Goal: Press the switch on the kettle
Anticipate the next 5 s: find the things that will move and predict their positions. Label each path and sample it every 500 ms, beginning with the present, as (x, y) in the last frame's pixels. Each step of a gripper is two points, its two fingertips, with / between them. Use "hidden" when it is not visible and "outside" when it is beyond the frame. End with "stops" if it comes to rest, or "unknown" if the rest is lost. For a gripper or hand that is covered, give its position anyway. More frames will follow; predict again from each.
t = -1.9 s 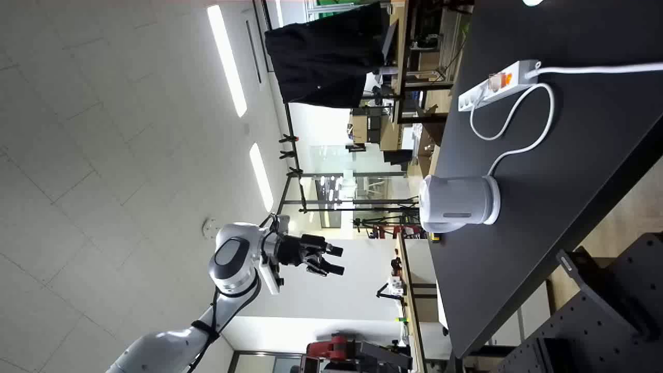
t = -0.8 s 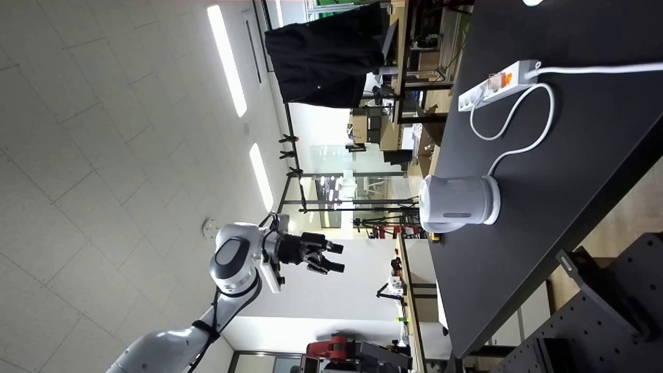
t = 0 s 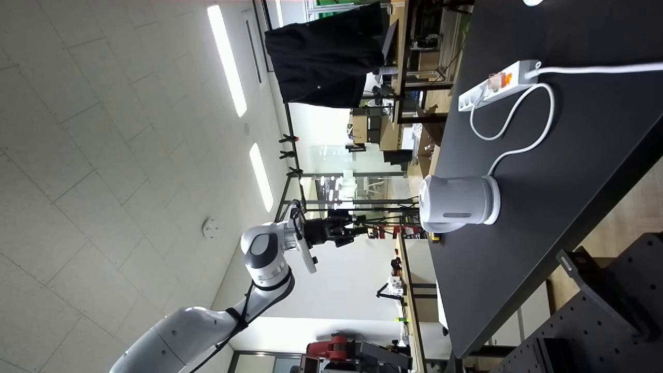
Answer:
black robot gripper: (365, 219)/(367, 230) (378, 219)/(380, 222) (382, 218)/(383, 221) (382, 218)/(383, 221) (385, 219)/(386, 221) (406, 221)/(407, 224) (416, 228)/(416, 230) (418, 226)/(418, 229) (419, 223)/(419, 227) stops

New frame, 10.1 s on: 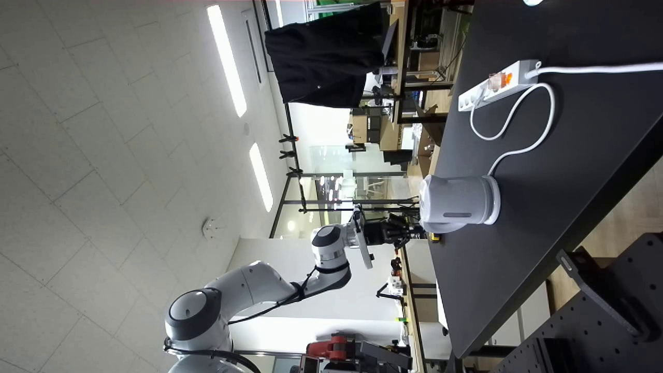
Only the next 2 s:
black robot gripper: (423, 228)/(423, 231) (411, 226)/(411, 229) (398, 223)/(399, 227) (390, 217)/(393, 234) (374, 211)/(383, 241)

